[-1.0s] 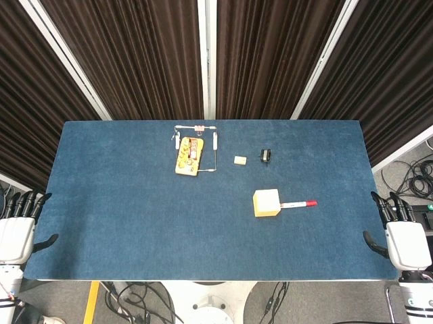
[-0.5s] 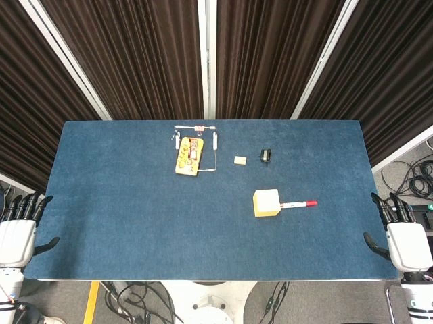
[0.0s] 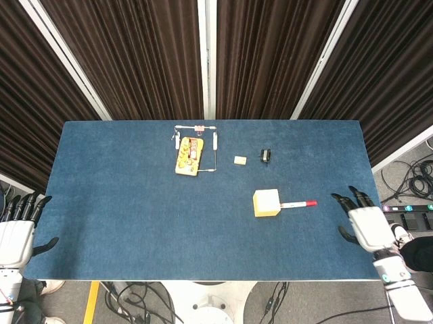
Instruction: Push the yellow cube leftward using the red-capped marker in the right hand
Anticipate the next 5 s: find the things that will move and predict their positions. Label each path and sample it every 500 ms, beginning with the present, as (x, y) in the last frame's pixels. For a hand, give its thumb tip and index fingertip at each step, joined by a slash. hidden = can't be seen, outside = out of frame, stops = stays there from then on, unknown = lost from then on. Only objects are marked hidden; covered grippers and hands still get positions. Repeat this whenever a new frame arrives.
yellow cube: (267, 202) (267, 202) (267, 202) (267, 202) (266, 202) (266, 202) (244, 204) (215, 207) (208, 209) (193, 209) (182, 209)
white marker with red cap: (298, 205) (298, 205) (298, 205) (298, 205) (298, 203) (300, 203) (276, 202) (247, 203) (244, 206) (225, 208) (223, 205)
right robot hand: (340, 227)/(332, 194) (309, 213)/(301, 192) (300, 210)/(294, 194) (298, 208)/(293, 197) (300, 206)/(296, 196) (304, 205)/(300, 196) (279, 205)/(274, 194) (252, 206)/(246, 195) (250, 209)/(244, 199) (229, 210)/(222, 199) (227, 207)/(221, 196)

